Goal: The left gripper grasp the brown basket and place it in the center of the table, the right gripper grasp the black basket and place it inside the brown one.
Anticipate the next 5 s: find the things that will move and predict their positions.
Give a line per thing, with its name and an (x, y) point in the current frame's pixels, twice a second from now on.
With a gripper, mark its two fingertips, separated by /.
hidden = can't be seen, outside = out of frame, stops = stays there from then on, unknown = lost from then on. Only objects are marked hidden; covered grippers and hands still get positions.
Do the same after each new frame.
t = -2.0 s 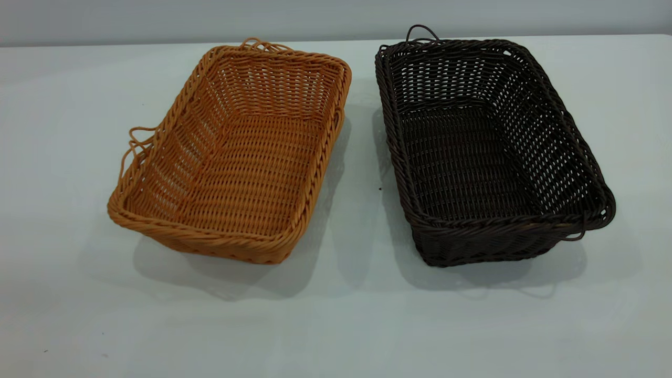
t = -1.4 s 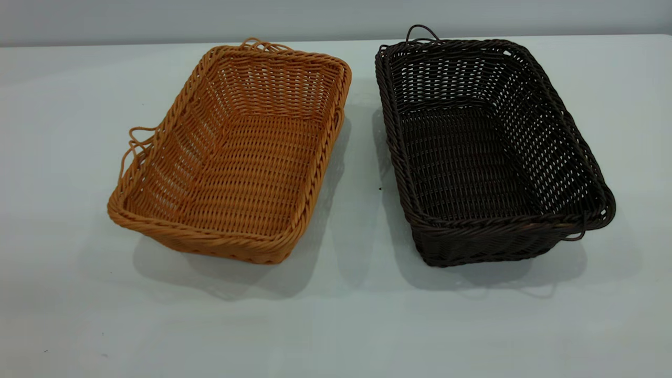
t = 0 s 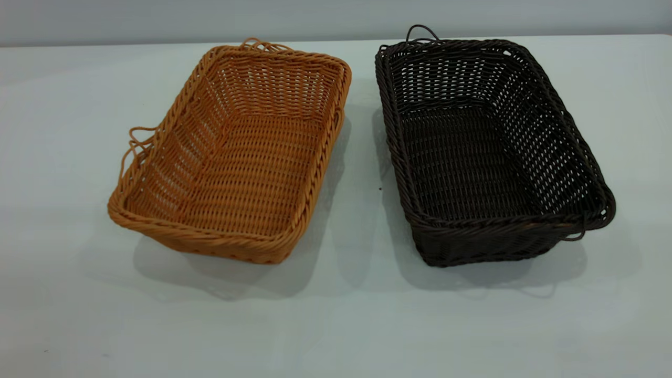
brown wicker basket: (237, 155) (237, 155) (237, 155) (237, 155) (237, 155) (237, 155) (237, 155) (237, 155) (249, 161) (266, 169) (284, 177)
black wicker basket: (486, 152) (486, 152) (486, 152) (486, 152) (486, 152) (488, 149) (488, 149) (486, 146) (485, 113) (484, 62) (483, 12)
robot's left gripper: outside outside outside outside outside outside/(28, 7) (117, 86)/(157, 88) (167, 136)/(201, 139) (186, 144)/(191, 144) (204, 129)/(209, 131) (301, 117)/(300, 123)
robot's right gripper: outside outside (479, 182)/(535, 201) (413, 183)/(446, 239) (445, 204)/(470, 254) (479, 202)/(503, 249) (478, 202)/(503, 249) (479, 203)/(502, 247) (484, 219)/(487, 226) (535, 60)/(537, 68) outside

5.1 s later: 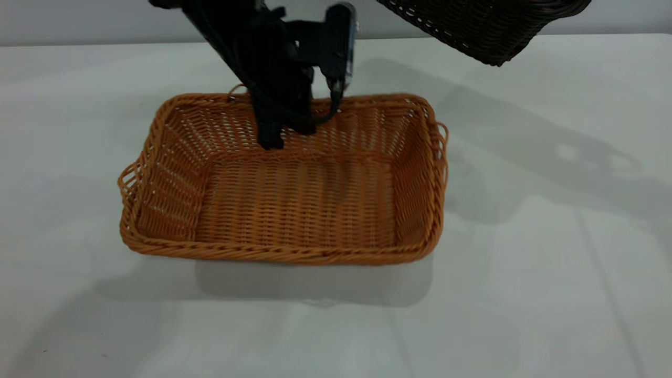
black wicker basket: (483, 4) (499, 3) (521, 1) (421, 12) (310, 101) (297, 126) (300, 143) stops
robot's left gripper: (308, 123)/(308, 129) (313, 120)/(311, 138) (316, 44)/(312, 77) outside outside outside outside outside outside outside outside
robot's right gripper: outside outside outside (512, 20)/(518, 26) (428, 137)/(435, 140) (428, 151)/(437, 154) (409, 133)/(450, 145) outside outside outside outside

